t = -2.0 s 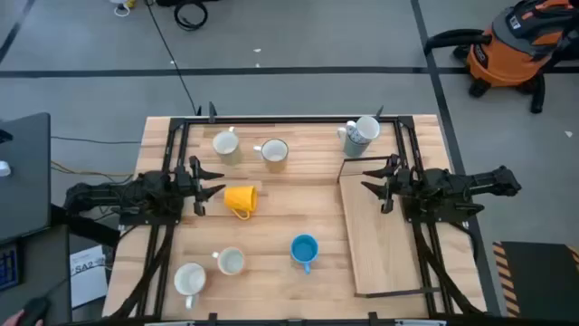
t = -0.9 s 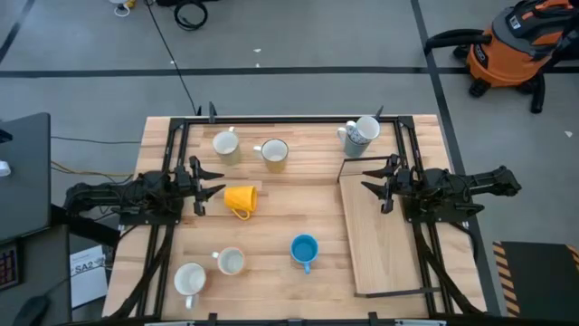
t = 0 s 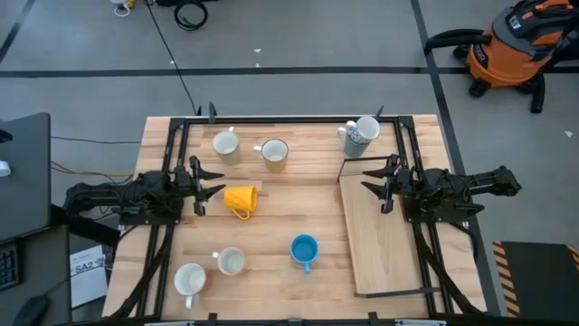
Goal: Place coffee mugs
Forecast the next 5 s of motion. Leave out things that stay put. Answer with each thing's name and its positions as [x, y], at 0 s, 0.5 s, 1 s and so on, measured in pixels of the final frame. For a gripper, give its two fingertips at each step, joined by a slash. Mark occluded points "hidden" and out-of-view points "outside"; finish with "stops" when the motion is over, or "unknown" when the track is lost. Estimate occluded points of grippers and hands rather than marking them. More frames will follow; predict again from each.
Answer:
robot's right gripper: [361, 180]/[362, 172] [361, 180]/[362, 172] [374, 167]/[375, 159] [384, 140]/[387, 134] [388, 113]/[394, 108] [362, 105]/[369, 99] [365, 107]/[370, 102] [363, 115]/[367, 109] [363, 120]/[366, 113] [360, 124]/[362, 118] [361, 123]/[361, 122]

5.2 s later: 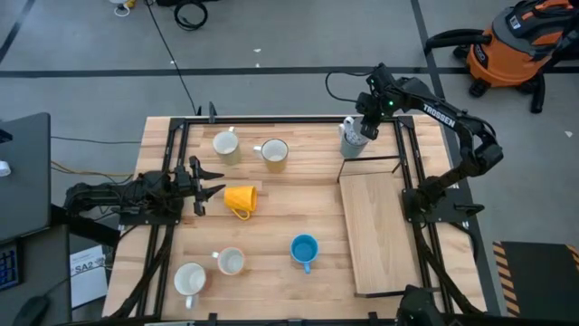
blue patterned white mug: [360, 131] [360, 130] [364, 139] [388, 179] [393, 185] [392, 182] [392, 179] stops
robot's right gripper: [361, 123]/[361, 123] [365, 118]/[365, 118] [369, 131]/[369, 130] [392, 169]/[392, 169] [396, 176]/[396, 176] [394, 180]/[394, 179] [397, 170]/[397, 169] stops

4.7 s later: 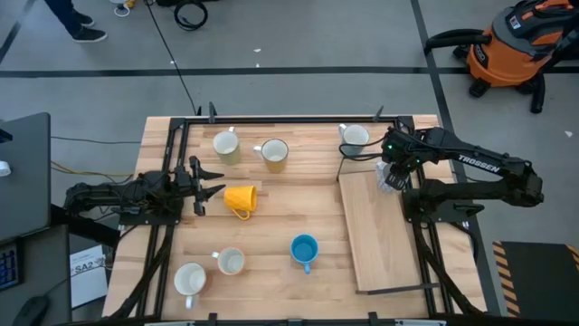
robot's left gripper: [225, 175]/[226, 185] [225, 175]/[226, 185] [225, 175]/[226, 185] [225, 175]/[226, 185] [225, 175]/[226, 185] [218, 169]/[218, 179] [239, 181]/[238, 192] [239, 226]/[239, 236] [237, 242]/[239, 251] [230, 243]/[233, 252] [227, 245]/[230, 255]
robot's right gripper: [394, 171]/[397, 166] [394, 172]/[398, 165] [395, 172]/[399, 165] [403, 162]/[407, 155] [386, 142]/[390, 135] [363, 136]/[366, 129] [354, 143]/[356, 136] stops

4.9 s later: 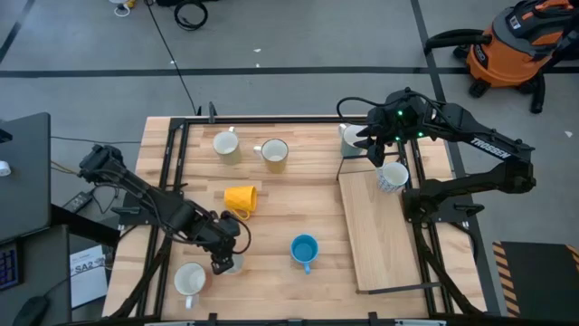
yellow patterned mug with white handle: [231, 261] [230, 259] [231, 255] [232, 251] [235, 254] [251, 236] [281, 199] [318, 175] [341, 176] [346, 179] [347, 180]
robot's left gripper: [227, 245]/[230, 254] [227, 245]/[230, 255] [228, 247]/[230, 252] [233, 242]/[234, 243] [232, 244]/[233, 246] [243, 233]/[243, 235] [277, 180]/[277, 182] [314, 157]/[315, 159] [338, 164]/[338, 166] [345, 169]/[345, 171] [344, 168]/[344, 171]
robot's right gripper: [353, 145]/[356, 137] [353, 145]/[356, 137] [353, 145]/[356, 137] [356, 146]/[359, 138] [372, 145]/[375, 137] [376, 146]/[379, 137] [376, 146]/[379, 137] [378, 147]/[380, 139] [388, 154]/[390, 145] [390, 154]/[392, 146] [379, 160]/[381, 153]

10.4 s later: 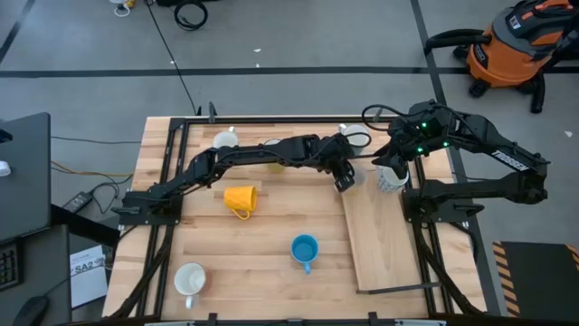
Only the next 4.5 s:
robot's left gripper: [348, 165]/[351, 170] [344, 162]/[347, 168] [330, 180]/[331, 187] [332, 184]/[336, 196] [338, 181]/[343, 192] [334, 169]/[339, 180] [336, 165]/[341, 176] [318, 163]/[320, 176] [284, 165]/[285, 179] [260, 168]/[263, 180]
robot's right gripper: [372, 163]/[373, 156] [372, 163]/[374, 157] [372, 164]/[374, 157] [373, 164]/[374, 157] [373, 164]/[374, 157] [373, 163]/[374, 157] [373, 163]/[374, 156] [368, 174]/[368, 166] [363, 185]/[361, 176] [362, 185]/[360, 176]

